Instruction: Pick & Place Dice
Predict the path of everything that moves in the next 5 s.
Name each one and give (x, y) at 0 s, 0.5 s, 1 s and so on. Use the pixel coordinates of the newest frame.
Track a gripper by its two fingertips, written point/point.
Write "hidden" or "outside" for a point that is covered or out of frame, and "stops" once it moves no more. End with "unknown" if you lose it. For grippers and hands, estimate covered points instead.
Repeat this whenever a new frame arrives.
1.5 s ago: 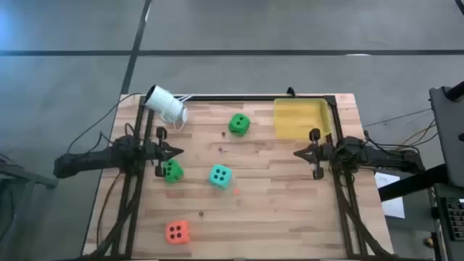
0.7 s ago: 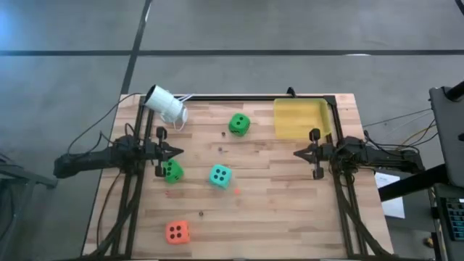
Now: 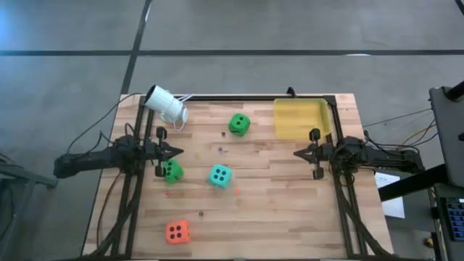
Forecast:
robot's left gripper: (184, 152)/(184, 152) (184, 152)/(184, 152) (184, 152)/(184, 152) (184, 152)/(184, 152) (184, 152)/(184, 152) (184, 152)/(184, 152) (184, 151)/(184, 151) (182, 149)/(182, 149) (179, 144)/(179, 144) (194, 142)/(194, 142) (210, 143)/(210, 144)

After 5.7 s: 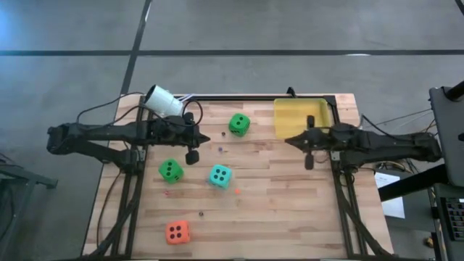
robot's right gripper: (283, 141)/(283, 141) (267, 142)/(267, 142) (265, 141)/(265, 141) (265, 142)/(265, 140) (264, 146)/(265, 137) (264, 143)/(265, 134) (256, 143)/(260, 126) (246, 139)/(250, 121) (236, 132)/(242, 116) stops

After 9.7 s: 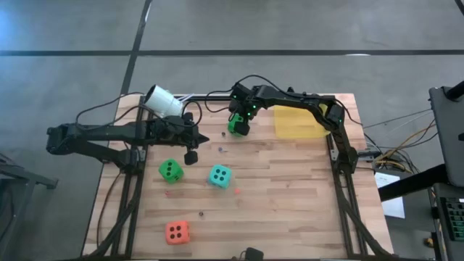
green die: (238, 125) (238, 125) (238, 125) (237, 125) (238, 121) (247, 113) (268, 106) (294, 106) (308, 110) (305, 110) (298, 108)
robot's right gripper: (236, 132)/(240, 119) (236, 131)/(240, 119) (236, 131)/(240, 119) (235, 130)/(240, 118) (236, 125)/(241, 114) (245, 117)/(250, 105) (268, 108)/(278, 97) (290, 107)/(304, 103) (303, 109)/(317, 107) (299, 106)/(313, 104) (293, 107)/(306, 105)

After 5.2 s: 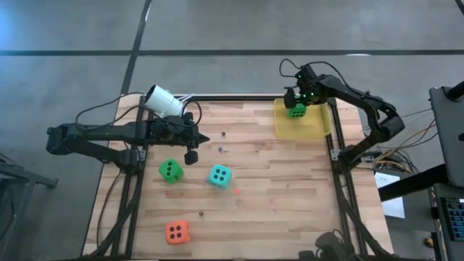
green die: (295, 107) (291, 108) (288, 109) (285, 109) stops
robot's left gripper: (209, 139)/(209, 140) (209, 139)/(209, 139) (209, 139)/(209, 140) (209, 139)/(209, 140) (206, 127)/(206, 128) stops
robot's right gripper: (289, 105)/(303, 104) (281, 105)/(294, 104) (279, 108)/(292, 106) (278, 108)/(291, 106) (278, 108)/(291, 106) (278, 107)/(291, 106) (278, 107)/(290, 106) (277, 108)/(290, 105) (277, 108)/(291, 106) (276, 108)/(291, 106) (278, 103)/(293, 101)

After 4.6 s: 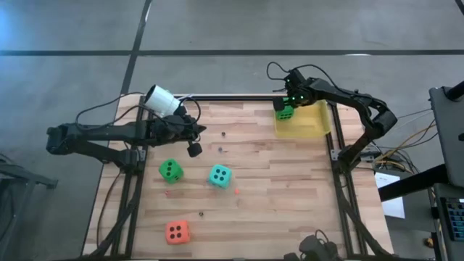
robot's left gripper: (206, 128)/(206, 128) (206, 128)/(206, 128) (206, 128)/(206, 128) (206, 128)/(206, 128) (207, 129)/(207, 130) (211, 144)/(211, 144) (212, 156)/(211, 157) (215, 168)/(215, 168) (214, 169)/(214, 170) (215, 169)/(215, 169) (211, 169)/(211, 170)
robot's right gripper: (276, 107)/(291, 105) (278, 102)/(293, 99) (273, 113)/(285, 103) (269, 145)/(271, 126) (270, 156)/(270, 136) (280, 169)/(277, 148) (282, 173)/(278, 151) stops

